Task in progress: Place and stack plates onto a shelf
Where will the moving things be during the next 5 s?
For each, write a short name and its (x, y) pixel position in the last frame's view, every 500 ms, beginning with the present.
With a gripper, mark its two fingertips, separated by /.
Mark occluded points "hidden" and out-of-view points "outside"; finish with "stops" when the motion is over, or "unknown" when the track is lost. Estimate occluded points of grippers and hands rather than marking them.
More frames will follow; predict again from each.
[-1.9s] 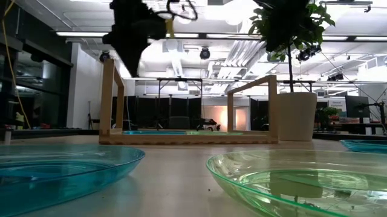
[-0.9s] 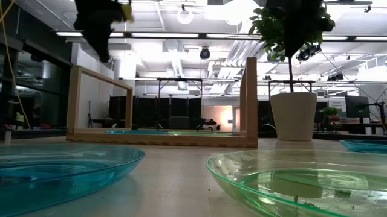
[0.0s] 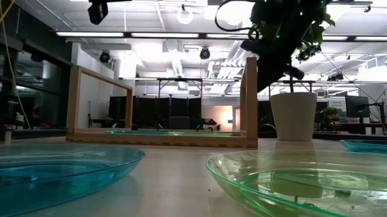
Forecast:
translucent green plate: hidden hidden hidden hidden hidden hidden hidden hidden hidden (171, 43) (186, 84)
robot's left gripper: outside (143, 5)/(143, 5) outside (138, 6)/outside outside outside outside outside outside (130, 42)/(130, 42) (166, 87)/(166, 87)
robot's right gripper: (254, 93)/(254, 93) (241, 83)/(241, 83) (256, 64)/(256, 64) (261, 50)/(261, 50) (264, 53)/(264, 53) (264, 54)/(264, 54) (264, 55)/(264, 55) (264, 55)/(264, 55) (264, 55)/(264, 55) stops

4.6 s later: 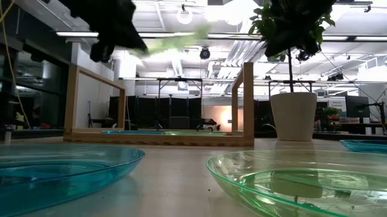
translucent green plate: (171, 43) (190, 94) (191, 119) (194, 125) (195, 129) (196, 133) stops
robot's left gripper: (147, 49)/(147, 49) (170, 94)/(170, 94) (165, 120)/(165, 120) (169, 118)/(174, 114) (169, 106)/(178, 98) (176, 16)/(178, 1) outside outside outside outside outside
robot's right gripper: (266, 56)/(266, 56) (266, 57)/(266, 57) (266, 57)/(266, 57) (266, 57)/(266, 57) (266, 57)/(266, 57) (261, 51)/(261, 51) (260, 44)/(260, 44) outside outside outside outside

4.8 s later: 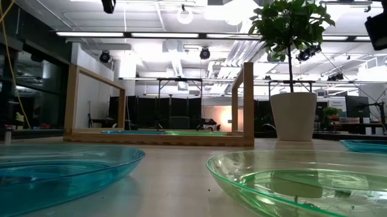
translucent blue plate: (376, 146) (376, 146) (377, 146) (375, 146) (372, 147) (369, 148) (368, 148) (368, 148) (368, 148) (367, 148) (366, 133)

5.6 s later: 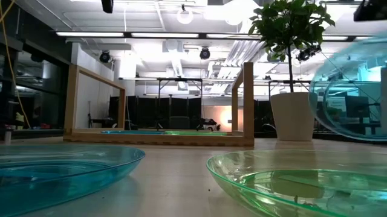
translucent blue plate: (368, 88) (297, 81) (226, 74) (155, 67) (143, 104) (134, 118) (134, 128) (135, 133) stops
robot's left gripper: outside outside outside outside outside outside outside outside outside outside (122, 30)/(119, 9)
robot's right gripper: outside outside outside (146, 42)/(146, 42) (129, 92)/(129, 92) (118, 108)/(118, 108) (122, 110)/(130, 107) (151, 83)/(156, 88) (225, 17)/(225, 44) outside/(238, 10) outside/(242, 16)

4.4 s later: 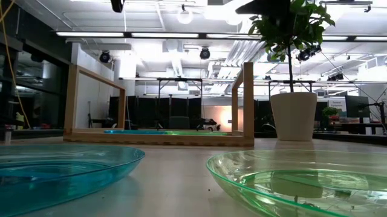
translucent blue plate: (45, 175) (45, 175) (45, 175) (50, 117) (32, 162) (27, 176) (27, 174) (59, 140) (177, 66) (176, 71) (169, 84)
robot's left gripper: outside (143, 10)/outside (40, 107)/(32, 83) (43, 162)/(42, 145) (47, 166)/(45, 151) (32, 168)/(25, 152) (16, 169)/(8, 157) (53, 122)/(53, 122) (146, 68)/(146, 68) (149, 71)/(149, 71) (138, 88)/(138, 88)
robot's right gripper: outside/(237, 10) outside/(240, 14) outside/(245, 19) outside/(250, 23) outside/(250, 23) outside/(251, 26) (253, 0)/(254, 30) (256, 6)/(257, 35) (252, 13)/(255, 39) (254, 19)/(257, 44) (254, 27)/(257, 49)

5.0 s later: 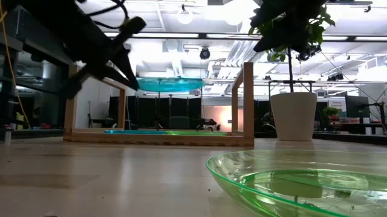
translucent blue plate: (169, 84) (158, 96) (147, 107) (138, 114) (131, 122) (130, 129) stops
translucent green plate: (317, 184) (317, 184) (317, 184) (317, 184) (317, 184) (317, 184) (317, 184) (317, 184) (317, 184) (321, 169) (316, 184)
robot's left gripper: (138, 88)/(138, 88) (143, 100)/(143, 100) (124, 109)/(125, 109) (115, 110)/(115, 110) (109, 113)/(113, 111) (102, 120)/(115, 115) (116, 101)/(131, 94) outside (146, 13)/outside (145, 17)/outside (151, 2)/outside
robot's right gripper: (254, 27)/(257, 49) (254, 27)/(257, 50) (254, 27)/(258, 50) (254, 27)/(258, 50) (254, 27)/(258, 50) (254, 27)/(258, 50) (253, 25)/(257, 49) (294, 10)/(301, 46) outside outside outside

